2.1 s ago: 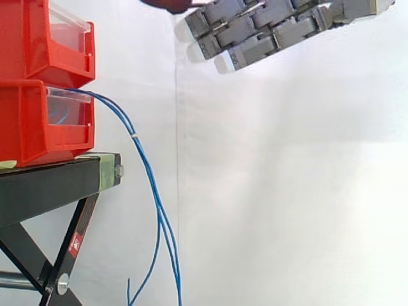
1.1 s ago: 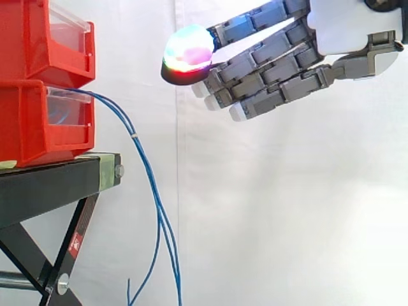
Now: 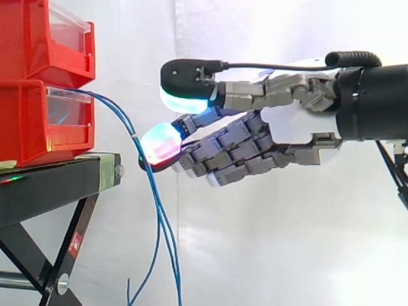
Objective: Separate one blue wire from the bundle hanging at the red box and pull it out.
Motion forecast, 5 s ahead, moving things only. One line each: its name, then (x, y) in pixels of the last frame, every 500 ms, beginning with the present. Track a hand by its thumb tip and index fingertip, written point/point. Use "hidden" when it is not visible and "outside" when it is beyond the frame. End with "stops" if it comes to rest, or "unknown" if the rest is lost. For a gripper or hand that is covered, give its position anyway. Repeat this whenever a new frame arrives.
short blue wire: (153, 188) (153, 188) (152, 188) (147, 189) (150, 189) (152, 189) (153, 189) (156, 188) (156, 190) (164, 185) (181, 173)
long blue wire: (151, 173) (151, 173) (151, 173) (149, 174) (151, 175) (154, 174) (154, 173) (157, 172) (154, 174) (162, 169) (178, 159)
blue wire with tape tag: (150, 175) (150, 175) (150, 175) (146, 176) (148, 176) (151, 175) (152, 175) (154, 174) (153, 175) (161, 171) (177, 161)
five-fingered robot hand: (172, 101)/(151, 145) (143, 115)/(127, 144) (139, 114)/(126, 136) (128, 124)/(118, 142) (125, 132)/(118, 148) (125, 133)/(119, 150) (126, 131)/(119, 150) (127, 130)/(121, 149) (129, 135)/(120, 156) (137, 129)/(126, 152) (150, 111)/(136, 136)

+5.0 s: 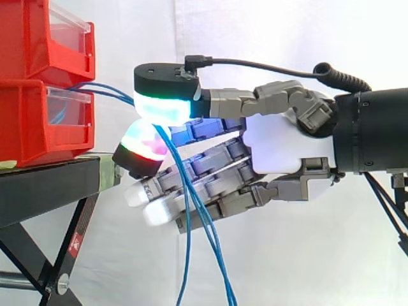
short blue wire: (181, 173) (218, 158) (238, 154) (227, 148) (237, 147) (258, 132) (247, 96) (243, 78) (244, 78) (246, 79) (247, 81)
long blue wire: (178, 159) (235, 166) (242, 154) (265, 133) (258, 143) (266, 133) (297, 115) (313, 110) (309, 114) (306, 116) (305, 116)
blue wire with tape tag: (177, 161) (233, 166) (240, 155) (260, 133) (268, 131) (252, 143) (275, 111) (284, 94) (279, 95) (277, 97) (277, 98)
five-fingered robot hand: (150, 111)/(136, 136) (157, 116)/(144, 143) (158, 112)/(145, 140) (166, 103)/(155, 131) (166, 102)/(155, 131) (166, 102)/(153, 131) (179, 76)/(169, 104) (190, 71)/(179, 90) (190, 69)/(179, 91) (187, 54)/(180, 90) (187, 54)/(181, 91)

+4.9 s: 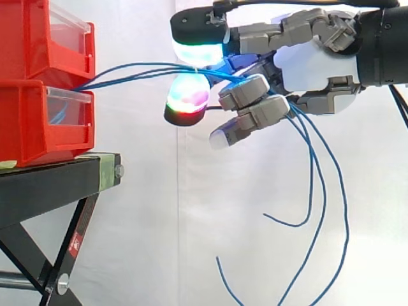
short blue wire: (247, 81) (246, 79) (244, 70) (242, 60) (242, 61) (242, 62) (242, 62) (238, 61) (236, 62) (234, 63) (232, 64)
long blue wire: (305, 116) (305, 114) (312, 113) (320, 114) (318, 114) (316, 115) (317, 114) (326, 109) (321, 114) (316, 119) (312, 120)
blue wire with tape tag: (277, 98) (277, 96) (286, 94) (298, 93) (295, 93) (292, 94) (291, 93) (296, 87) (289, 89) (282, 90) (280, 92)
five-fingered robot hand: (187, 54)/(181, 91) (187, 56)/(182, 88) (188, 52)/(183, 80) (191, 44)/(185, 70) (191, 42)/(186, 70) (192, 40)/(187, 70) (193, 40)/(188, 70) (193, 49)/(188, 71) stops

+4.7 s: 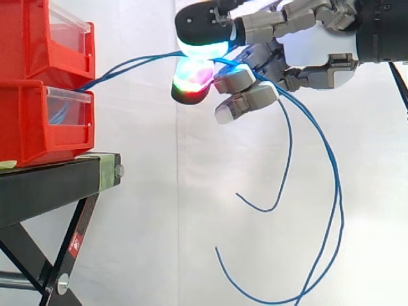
long blue wire: (314, 121) (311, 119) (309, 118) (309, 118) (309, 119) (310, 116) (313, 114) (315, 112) stops
blue wire with tape tag: (279, 91) (280, 93) (280, 94) (280, 94) (280, 94) (282, 93) (285, 91) stops
five-fingered robot hand: (192, 50)/(187, 71) (192, 49)/(187, 71) (191, 48)/(187, 71) (190, 43)/(187, 71) (189, 37)/(187, 71) (190, 43)/(187, 69) (191, 48)/(187, 68) (192, 47)/(187, 68) (189, 34)/(187, 68) (189, 40)/(187, 68) (190, 46)/(185, 68)

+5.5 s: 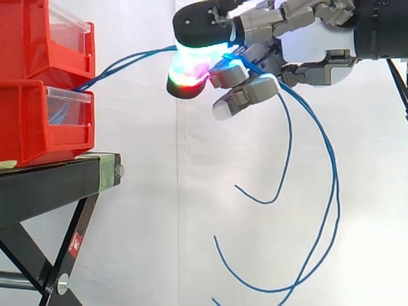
short blue wire: (229, 56) (228, 54) (227, 52) (226, 52) (225, 52) (225, 51) (225, 50) (223, 46) (221, 41) (219, 40) (217, 39)
long blue wire: (310, 110) (310, 108) (310, 107) (306, 107) (301, 107) (300, 108) (304, 111) (306, 107) (307, 101) (308, 100) (307, 98)
blue wire with tape tag: (284, 87) (284, 85) (284, 83) (281, 85) (278, 88) (277, 88) (274, 82) (277, 79) stops
five-fingered robot hand: (191, 52)/(182, 67) (189, 45)/(181, 65) (187, 38)/(181, 62) (186, 38)/(180, 62) (188, 46)/(179, 61) (190, 51)/(178, 60) (185, 30)/(178, 60) (184, 23)/(178, 56) (183, 21)/(177, 51) stops

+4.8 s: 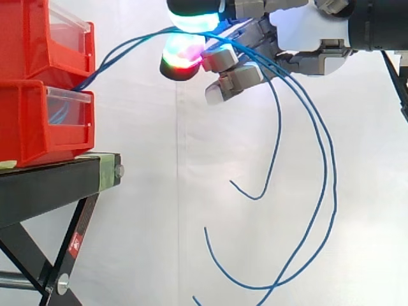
short blue wire: (218, 39) (215, 40) (215, 44) (221, 41) (221, 39) (220, 30) (219, 30) (219, 34) (218, 33) (217, 34) (212, 29)
long blue wire: (308, 99) (305, 97) (308, 95) (304, 96) (287, 107) (204, 153) (138, 180) (133, 181) (128, 183) (128, 182) (113, 187)
blue wire with tape tag: (279, 75) (279, 80) (282, 82) (236, 127) (142, 181) (144, 180) (140, 180) (133, 182) (127, 183) (127, 184) (112, 188)
five-fingered robot hand: (183, 22)/(176, 49) (183, 25)/(175, 49) (184, 33)/(174, 50) (187, 49)/(173, 48) (186, 40)/(173, 46) (182, 17)/(173, 45) (182, 16)/(174, 44) (182, 19)/(174, 43) (181, 18)/(172, 40) (181, 18)/(170, 40) (178, 11)/(164, 32)

